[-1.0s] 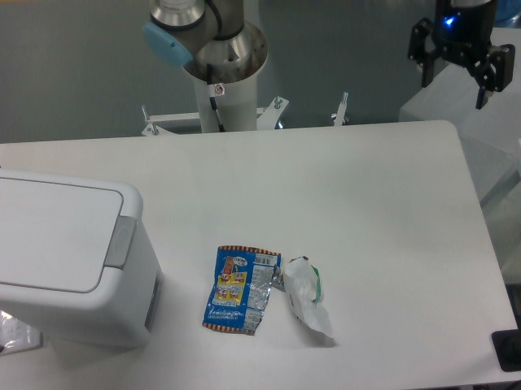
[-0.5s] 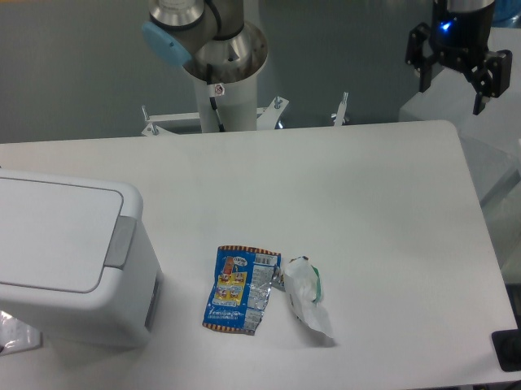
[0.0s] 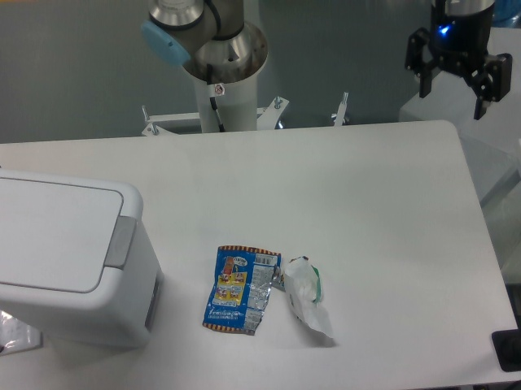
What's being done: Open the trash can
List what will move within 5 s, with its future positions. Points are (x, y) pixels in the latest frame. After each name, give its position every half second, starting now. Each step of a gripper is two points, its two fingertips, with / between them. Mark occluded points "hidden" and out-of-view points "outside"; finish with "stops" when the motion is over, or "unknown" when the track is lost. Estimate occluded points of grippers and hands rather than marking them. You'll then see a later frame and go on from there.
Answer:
gripper: (483, 113)/(430, 94) (463, 148)/(412, 126) (422, 161)/(364, 142) (409, 162)/(347, 146) (411, 170)/(345, 156) (368, 195)/(305, 188) (325, 214)/(263, 204) (290, 239)/(229, 231) (238, 261)/(172, 255) (196, 264)/(129, 253) (192, 267)/(125, 255)

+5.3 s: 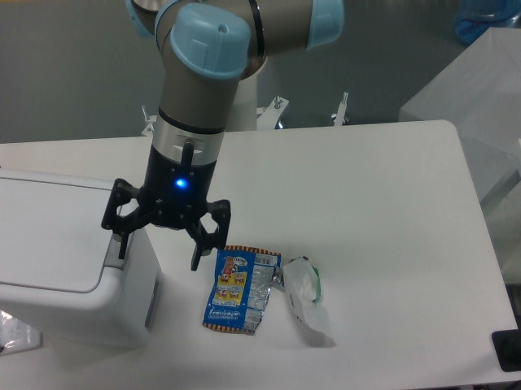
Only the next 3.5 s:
gripper: (192, 266)/(125, 256) (186, 266)/(120, 255) (184, 267)/(119, 256) (182, 269)/(117, 258) (182, 269)/(117, 258) (182, 270)/(117, 259) stops

